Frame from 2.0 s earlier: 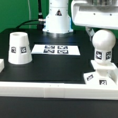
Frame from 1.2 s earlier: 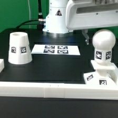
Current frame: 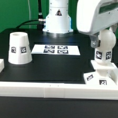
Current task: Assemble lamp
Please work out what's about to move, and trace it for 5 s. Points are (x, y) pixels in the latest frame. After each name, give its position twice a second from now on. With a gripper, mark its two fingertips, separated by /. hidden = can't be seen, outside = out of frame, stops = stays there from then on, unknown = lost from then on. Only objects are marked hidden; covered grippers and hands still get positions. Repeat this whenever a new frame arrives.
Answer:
white lamp bulb: (104, 46) (104, 46) (104, 46) (104, 47) (104, 47) (104, 47) (104, 47) (104, 47) (104, 47) (107, 48) (106, 48)
gripper: (97, 46)/(109, 39) (105, 47)/(104, 39) (111, 48)/(103, 40) (110, 47)/(101, 40) (104, 47)/(102, 40) (100, 47)/(109, 41) (97, 46)/(111, 41) (93, 46)/(115, 43) (93, 44)/(115, 45) (99, 43)/(117, 47) (98, 43)/outside

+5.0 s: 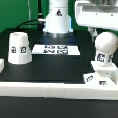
white lamp bulb: (106, 48) (106, 48) (106, 48) (106, 48) (106, 48) (106, 48) (106, 48) (106, 49) (105, 49) (103, 49) (104, 49)
gripper: (98, 43)/outside (96, 43)/outside (94, 44)/outside (95, 46)/(116, 42) (97, 48)/(112, 41) (103, 49)/(107, 41) (111, 50)/(105, 41) (113, 51)/(99, 42) (110, 50)/(100, 43) (102, 50)/(104, 43) (98, 49)/(108, 43)

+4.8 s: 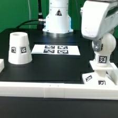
gripper: (99, 50)/(106, 43) (96, 49)/(111, 44) (93, 47)/(115, 45) (95, 45)/(117, 48) (94, 44)/outside (93, 47)/outside (95, 49)/(116, 44) (102, 50)/(112, 43) (107, 52)/(108, 43) (110, 52)/(103, 42) (107, 51)/(103, 43)

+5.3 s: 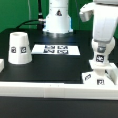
white lamp bulb: (103, 49) (105, 49) (106, 49) (105, 49) (102, 49) (100, 49) (99, 49) (97, 48) stops
white lamp base: (99, 75) (101, 76) (102, 76) (100, 76) (97, 76) (96, 76) (94, 75) (93, 75) stops
gripper: (102, 51)/(104, 42) (99, 50)/(110, 43) (98, 48)/(115, 45) (94, 47)/(116, 46) (91, 46)/(112, 48) (89, 46)/(114, 48) (80, 37)/(106, 35) (76, 35)/(102, 32) (58, 29)/(82, 26) (50, 29)/(73, 26) (35, 25)/(56, 22)

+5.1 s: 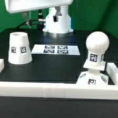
white lamp shade: (20, 48) (20, 48) (20, 48) (20, 48) (20, 48) (23, 48) (30, 44) (43, 35) (56, 26) (73, 13) (92, 13)
gripper: (32, 25)/(53, 22) (31, 26)/(52, 23) (22, 28)/(42, 25) (19, 37)/(39, 34) (23, 39)/(35, 37) (29, 37)/(30, 37) (37, 36)/(38, 36) (66, 16)/(67, 16) (66, 15)/(68, 14) outside outside

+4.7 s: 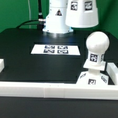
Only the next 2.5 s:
white lamp shade: (82, 6) (99, 18) (96, 34) (95, 46) (94, 49) (94, 49)
white lamp bulb: (97, 48) (97, 48) (96, 47) (95, 46) stops
white lamp base: (93, 75) (93, 75) (92, 74) (91, 73) stops
gripper: outside (111, 1)/(113, 1) (108, 20)/(109, 19) (100, 24)/(107, 22) (94, 15)/outside (94, 15)/outside

